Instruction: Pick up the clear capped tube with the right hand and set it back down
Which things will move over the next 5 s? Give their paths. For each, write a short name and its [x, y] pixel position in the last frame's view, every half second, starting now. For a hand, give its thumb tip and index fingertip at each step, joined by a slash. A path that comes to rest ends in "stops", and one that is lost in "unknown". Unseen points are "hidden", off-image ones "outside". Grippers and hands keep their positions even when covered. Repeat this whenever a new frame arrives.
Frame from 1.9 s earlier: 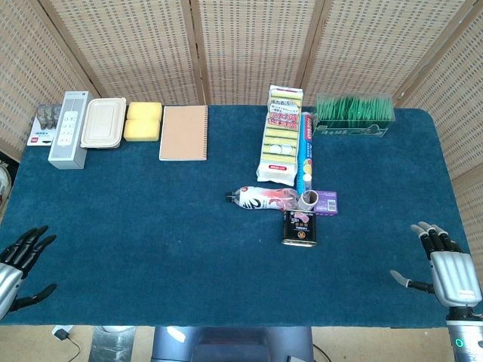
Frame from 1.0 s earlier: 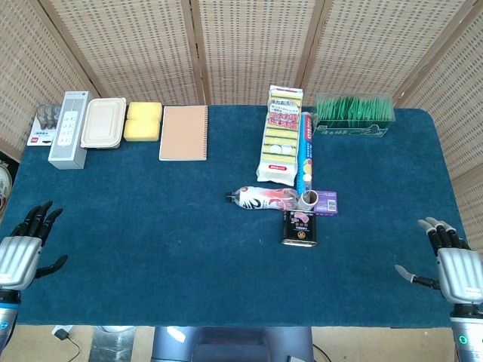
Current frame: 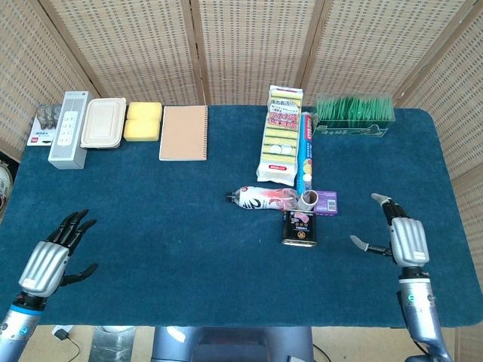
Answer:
right robot hand: [350, 236]/[371, 195] [327, 224]/[345, 184] [307, 216]/[321, 178] [300, 211]/[313, 174] [298, 206]/[309, 172] [298, 203]/[311, 175] [297, 201]/[310, 176] [298, 200]/[306, 178] [298, 200]/[304, 179] [298, 199]/[302, 182] [296, 199]/[300, 185]

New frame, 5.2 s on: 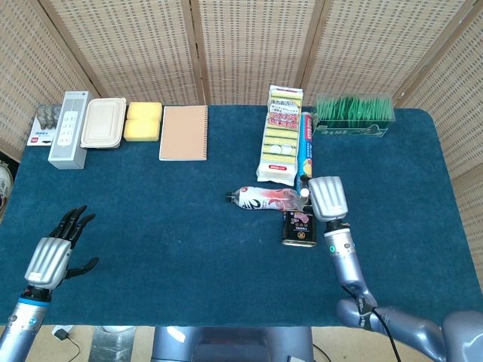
clear tube with white cap: [304, 195] [302, 196] [300, 195] [298, 192] [297, 189] [297, 186] [297, 187] [299, 190] [298, 190] [304, 191] [315, 193]
right robot hand: [296, 198]/[300, 186] [292, 197]/[296, 186] [291, 195]/[294, 184] [288, 191]/[293, 181] [288, 188]/[293, 177] [288, 184]/[294, 174] [289, 185]/[294, 174] [289, 186]/[295, 178] [287, 184]/[294, 179] [292, 187]/[300, 180] [301, 194]/[309, 182]

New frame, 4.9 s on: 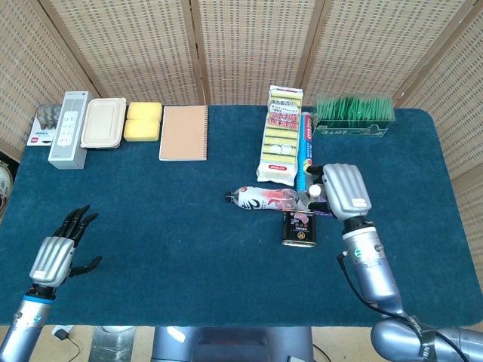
clear tube with white cap: [314, 192] [323, 196] [318, 210] [322, 204] [318, 212] [306, 215] [288, 213] [285, 197] [294, 186] [305, 184] [311, 185]
right robot hand: [300, 193]/[308, 182] [308, 197]/[317, 186] [303, 211]/[311, 201] [307, 205]/[316, 196] [304, 213]/[312, 204] [291, 213]/[298, 207] [271, 209]/[279, 205] [267, 194]/[275, 189] [278, 183]/[286, 177] [292, 181]/[300, 174] [299, 184]/[307, 176]

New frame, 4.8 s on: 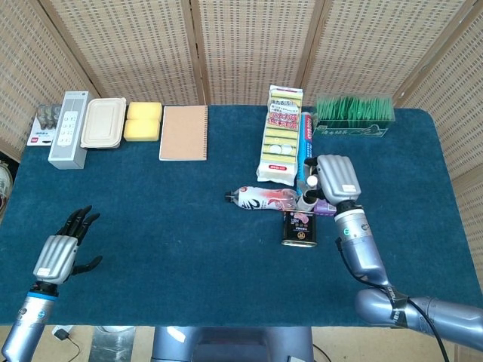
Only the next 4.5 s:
clear tube with white cap: [310, 184] [312, 187] [309, 189] [304, 190] [300, 190] stops
right robot hand: [297, 182]/[306, 175] [301, 186]/[308, 177] [297, 187]/[303, 179] [292, 189]/[299, 179] [289, 190]/[294, 179] [289, 189]/[294, 177] [292, 192]/[293, 173] [295, 197]/[294, 166] [305, 193]/[309, 155] [349, 200]/[357, 158]

